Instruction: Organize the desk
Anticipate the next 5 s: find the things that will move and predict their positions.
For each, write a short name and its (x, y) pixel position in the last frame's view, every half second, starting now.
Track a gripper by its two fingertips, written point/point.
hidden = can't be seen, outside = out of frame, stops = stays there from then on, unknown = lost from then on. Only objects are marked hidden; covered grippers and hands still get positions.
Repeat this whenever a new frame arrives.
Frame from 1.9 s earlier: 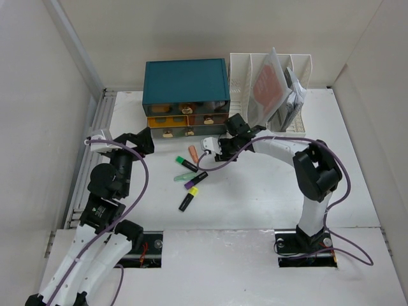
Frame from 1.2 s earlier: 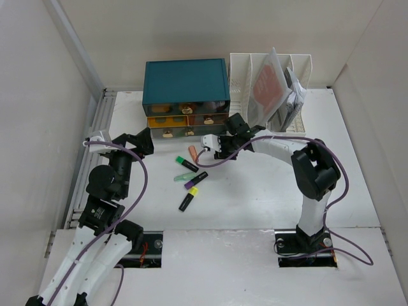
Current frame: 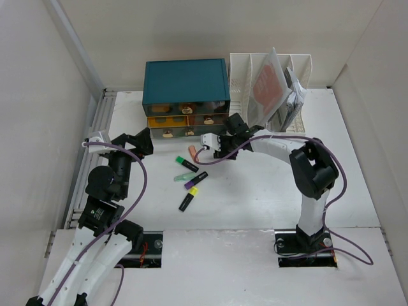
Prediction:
robot's left gripper: (125, 133)/(148, 127) (124, 133)/(147, 128) (123, 134)/(145, 128) (123, 134)/(146, 128) (123, 134)/(145, 128) (122, 134)/(145, 128) (122, 134)/(145, 127) (119, 135)/(142, 128) stops
robot's right gripper: (223, 158)/(222, 148) (222, 157)/(222, 151) (192, 126)/(191, 119) (180, 125)/(180, 118) (174, 123)/(175, 116) (174, 125)/(175, 118) (169, 122)/(169, 122) (166, 145)/(166, 145) (176, 138)/(176, 138) (184, 124)/(184, 124) (184, 132)/(185, 129)

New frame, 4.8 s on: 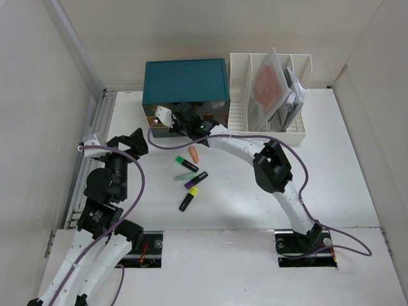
small red drawer: (208, 119) hidden (208, 119) (208, 119) (208, 119) (208, 119) (208, 119) (208, 119) (207, 124) (206, 129) (205, 131)
robot's left gripper: (117, 136)/(140, 128) (123, 134)/(140, 129) (137, 133)/(153, 130) (143, 132)/(160, 130) (177, 139)/(192, 138) (194, 125)/(208, 120) (199, 122)/(213, 116) (205, 122)/(212, 118) (204, 129)/(211, 125) (195, 146)/(209, 137) (189, 146)/(207, 137)
robot's right gripper: (184, 123)/(184, 123) (185, 152)/(189, 131) (209, 147)/(214, 138) (215, 141)/(227, 123) (252, 100)/(273, 88) (256, 98)/(277, 88) (256, 98)/(277, 88) (256, 98)/(278, 88) (256, 99)/(277, 88) (254, 100)/(274, 89) (242, 133)/(247, 113)

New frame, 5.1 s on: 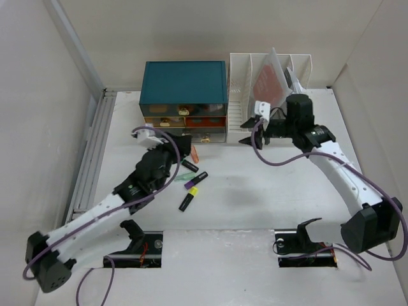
green-capped black highlighter: (187, 164) (187, 164) (187, 164) hidden hidden hidden (184, 165) (181, 159) (194, 125) (204, 129) (209, 132)
robot's left gripper: (180, 139)/(189, 135) (114, 145)/(133, 138) (109, 147)/(130, 139) stops
robot's right gripper: (238, 141)/(239, 127) (194, 172)/(195, 166) (182, 167)/(184, 163) (180, 169)/(183, 164) (181, 168)/(186, 162) (187, 166)/(193, 159) (186, 169)/(189, 165) (177, 163)/(178, 157) (196, 124)/(200, 119) (203, 126)/(206, 120) (209, 127)/(213, 120)

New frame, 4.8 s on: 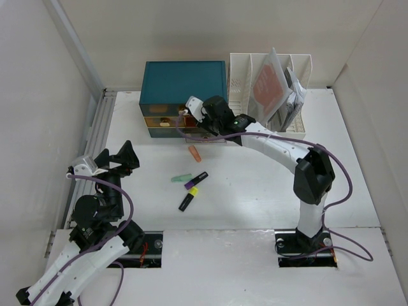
purple-capped black highlighter: (196, 180) (196, 180) (196, 180) (196, 180) (196, 180) (194, 179) hidden hidden hidden hidden (218, 124)
robot's left gripper: (106, 148)/(128, 140) (106, 148)/(128, 140) (112, 146)/(135, 142) (113, 146)/(135, 143) (112, 147)/(134, 144) (112, 147)/(134, 144) (113, 146)/(136, 144) stops
robot's right gripper: (210, 125)/(213, 120) (208, 129)/(212, 120) (208, 171)/(205, 164) (201, 180)/(198, 173) (201, 182)/(198, 175) (199, 182)/(197, 177) (196, 144)/(196, 137) (211, 128)/(213, 122) (213, 128)/(217, 117) (198, 174)/(193, 163) (194, 197)/(188, 189)

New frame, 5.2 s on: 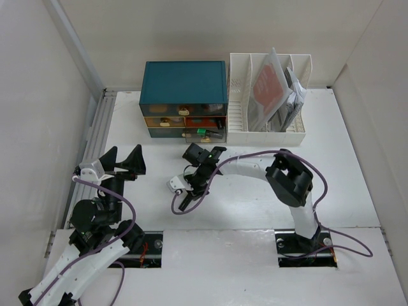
small red drawer: (205, 131) (205, 131) (205, 131) (205, 131) (205, 131) (205, 131) (205, 131) (205, 128) (205, 122) stops
robot's left gripper: (116, 146)/(139, 144) (116, 145)/(139, 144) (117, 145)/(140, 144) (117, 145)/(140, 144) (116, 145)/(139, 144) (116, 145)/(139, 144) (116, 145)/(139, 144) (116, 145)/(139, 144) (116, 145)/(139, 144) (117, 145)/(142, 143) (162, 140)/(186, 143)
robot's right gripper: (194, 200)/(189, 192) (194, 200)/(190, 193) (192, 184)/(190, 178) (206, 123)/(208, 117) (212, 124)/(216, 115) (210, 123)/(210, 123) (208, 148)/(208, 148) (210, 142)/(210, 142) (215, 126)/(215, 126) (210, 136)/(211, 134) (231, 95)/(252, 78)

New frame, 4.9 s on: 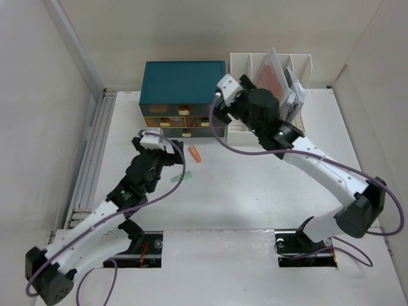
wide clear drawer: (186, 132) (186, 132) (186, 132) (186, 132) (186, 132) (186, 131) (186, 133) (186, 139) (186, 143) (186, 144) (189, 138)
orange translucent pen: (194, 154) (194, 154) (194, 154) (194, 154) (194, 154) (194, 154) (194, 154) (196, 158) (196, 163) stops
robot's left gripper: (156, 139)/(181, 141) (168, 133)/(186, 132) (177, 136)/(192, 135) (178, 136)/(193, 133) (180, 134)/(192, 132) (182, 133)/(190, 131) (183, 135)/(190, 133) (182, 148)/(190, 146) (182, 158)/(190, 156) (183, 159)/(190, 157) (185, 150)/(192, 148)
robot's right gripper: (220, 104)/(238, 84) (244, 90)/(268, 75) (245, 90)/(269, 75) (245, 92)/(268, 78) (244, 93)/(267, 79) (243, 93)/(266, 79) (242, 94)/(264, 80) (240, 97)/(262, 82) (237, 98)/(259, 84) stops

